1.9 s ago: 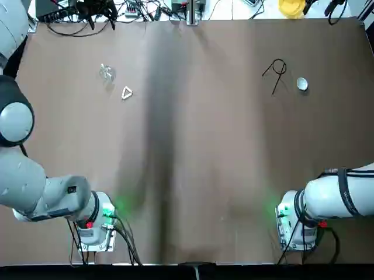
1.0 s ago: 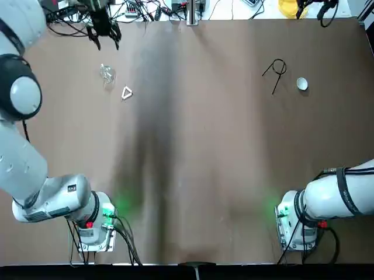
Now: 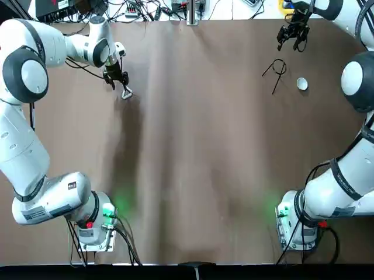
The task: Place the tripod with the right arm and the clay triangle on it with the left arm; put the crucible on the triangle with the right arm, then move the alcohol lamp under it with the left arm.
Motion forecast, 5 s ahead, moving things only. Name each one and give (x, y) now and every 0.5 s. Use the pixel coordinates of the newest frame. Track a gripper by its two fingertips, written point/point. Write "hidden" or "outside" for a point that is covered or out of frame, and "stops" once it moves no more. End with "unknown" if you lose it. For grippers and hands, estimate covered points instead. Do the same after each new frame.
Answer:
black wire tripod: (277, 72) (277, 72) (277, 72) (277, 72) (276, 71) (268, 66) (247, 62) (214, 67) (192, 75) (189, 79) (187, 82)
white clay triangle: (127, 93) (127, 93) (127, 93) (126, 93) (126, 84) (129, 68) (138, 51) (147, 49) (150, 49) (153, 52) (156, 54)
left gripper: (114, 89)/(126, 88) (117, 92)/(127, 91) (119, 94)/(127, 93) (121, 94)/(124, 93) (121, 85)/(124, 84) (126, 69)/(129, 68) (136, 51)/(139, 50) (146, 48)/(149, 47) (148, 49)/(151, 48) (152, 52)/(155, 51) (155, 54)/(158, 53)
right gripper: (279, 50)/(295, 50) (279, 56)/(293, 55) (278, 60)/(289, 61) (280, 66)/(288, 67) (281, 69)/(285, 69) (275, 65)/(277, 66) (254, 61)/(256, 62) (220, 66)/(222, 67) (197, 75)/(200, 75) (192, 78)/(197, 79) (185, 76)/(195, 80)

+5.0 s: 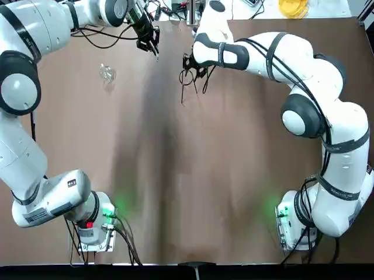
white clay triangle: (156, 54) (168, 59) (187, 60) (190, 68) (190, 73) (189, 74) (188, 75) (187, 77) stops
white crucible: hidden (302, 84) (302, 84) (302, 84) (302, 84) (302, 84) (302, 84) (302, 84) (302, 85) (299, 84) (289, 75)
left gripper: (155, 54)/(158, 53) (167, 58)/(170, 56) (186, 58)/(189, 57) (189, 67)/(192, 65) (188, 72)/(191, 70) (186, 74)/(189, 72) (184, 76)/(189, 72) (182, 78)/(189, 72) (179, 80)/(189, 72) (162, 70)/(177, 60) (132, 64)/(147, 61)
right gripper: (185, 76)/(195, 80) (199, 53)/(211, 59) (250, 39)/(262, 44) (281, 47)/(292, 49) (292, 57)/(302, 57) (303, 70)/(311, 70) (307, 78)/(313, 77) (306, 81)/(310, 82) (304, 85)/(307, 86) (302, 85)/(304, 85) (292, 76)/(294, 77)

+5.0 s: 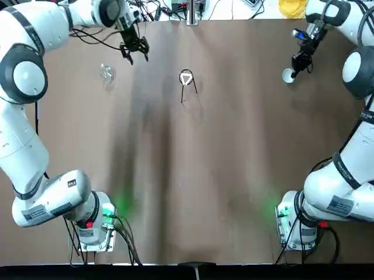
white crucible: (289, 75) (244, 67) (203, 64) (192, 70) (188, 71) (187, 73) stops
glass alcohol lamp: (107, 73) (107, 73) (107, 73) (107, 73) (107, 73) (107, 73) (107, 73) (107, 73) (107, 73) (107, 73) (122, 72)
left gripper: (132, 64)/(147, 61) (109, 55)/(122, 54) (95, 51)/(105, 54) (90, 53)/(94, 55) (87, 52)/(88, 61) (85, 61)/(86, 72) (89, 64)/(90, 76) (97, 66)/(97, 79) (102, 68)/(102, 81) (110, 68)/(109, 81) (125, 67)/(124, 80)
right gripper: (292, 76)/(294, 77) (248, 68)/(251, 69) (207, 68)/(209, 69) (195, 74)/(198, 75) (191, 75)/(194, 76) (190, 77)/(193, 77) (189, 76)/(192, 77) (189, 77)/(191, 78) (188, 79)/(191, 80) (186, 73)/(194, 81) (211, 56)/(223, 65)

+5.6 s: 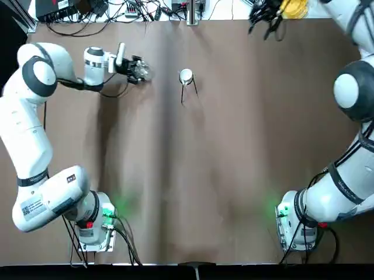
glass alcohol lamp: (143, 71) (158, 75) (172, 79) (175, 81) (176, 81) (176, 82) (176, 82) (176, 82) (176, 82) (177, 82) (180, 85)
left gripper: (146, 67)/(144, 80) (161, 71)/(159, 84) (176, 76)/(174, 89) (179, 77)/(176, 90) (179, 78)/(177, 91) (180, 78)/(177, 92) (176, 75)/(174, 91) (170, 69)/(168, 85) (171, 72)/(169, 85) (172, 75)/(170, 86) (175, 79)/(173, 89)
right gripper: (249, 33)/(264, 40) (270, 27)/(288, 30) (292, 21)/(312, 21) (297, 19)/(318, 19) (299, 17)/(321, 17) (302, 16)/(324, 16) (304, 16)/(325, 16) (307, 16)/(328, 16) stops

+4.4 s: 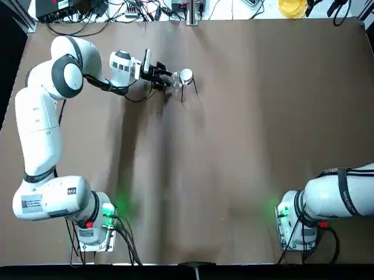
glass alcohol lamp: (177, 82) (179, 84) (184, 88) (188, 93) stops
left gripper: (172, 74)/(170, 85) (174, 78)/(172, 88) (178, 81)/(176, 92) (181, 82)/(179, 93) (167, 66)/(166, 77) (154, 50)/(153, 61) (140, 36)/(140, 46) (117, 33)/(127, 38) (96, 29)/(115, 29) (87, 24)/(108, 24) (85, 24)/(106, 24)

